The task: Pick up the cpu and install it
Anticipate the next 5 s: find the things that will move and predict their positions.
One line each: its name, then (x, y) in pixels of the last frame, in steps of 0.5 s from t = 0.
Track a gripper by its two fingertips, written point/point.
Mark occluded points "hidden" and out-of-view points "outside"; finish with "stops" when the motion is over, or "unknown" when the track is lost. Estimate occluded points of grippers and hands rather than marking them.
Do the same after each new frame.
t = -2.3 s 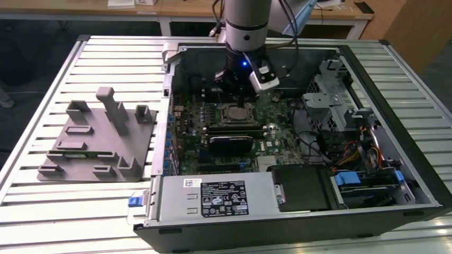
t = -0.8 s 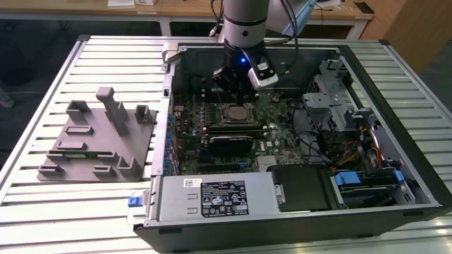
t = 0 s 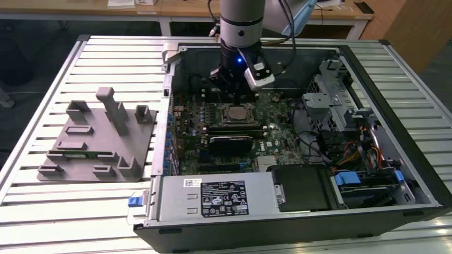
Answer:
gripper: (236, 106)/(236, 106) (233, 106)/(233, 106) (231, 106)/(230, 106) (228, 106)/(228, 106) (225, 106)/(225, 106) (221, 106)/(221, 106) (217, 106)/(217, 106) (215, 103)/(215, 103) (213, 100)/(213, 100) (211, 96)/(211, 96) (211, 95)/(211, 95)

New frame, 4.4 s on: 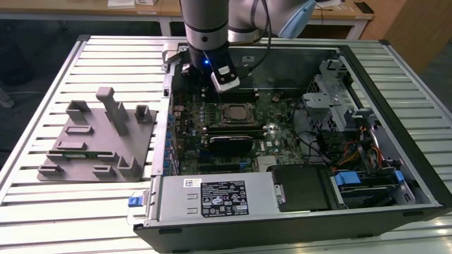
metal CPU socket lever: (219, 97) (219, 97) (220, 96) (222, 95) (224, 96) (226, 98) (229, 99) stops
gripper: (212, 97)/(211, 97) (211, 95)/(211, 95) (214, 95)/(214, 95) (219, 95)/(219, 95) (226, 95)/(225, 95) (232, 95)/(232, 95) (239, 95)/(238, 95) stops

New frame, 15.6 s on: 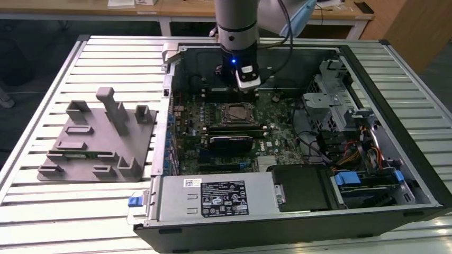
gripper: (241, 99)/(241, 99) (241, 98)/(241, 98) (241, 99)/(241, 99) (242, 100)/(241, 100) (242, 102)/(242, 102) (241, 104)/(241, 104) (240, 106)/(239, 106) (239, 108)/(239, 108) (238, 110)/(238, 110) stops

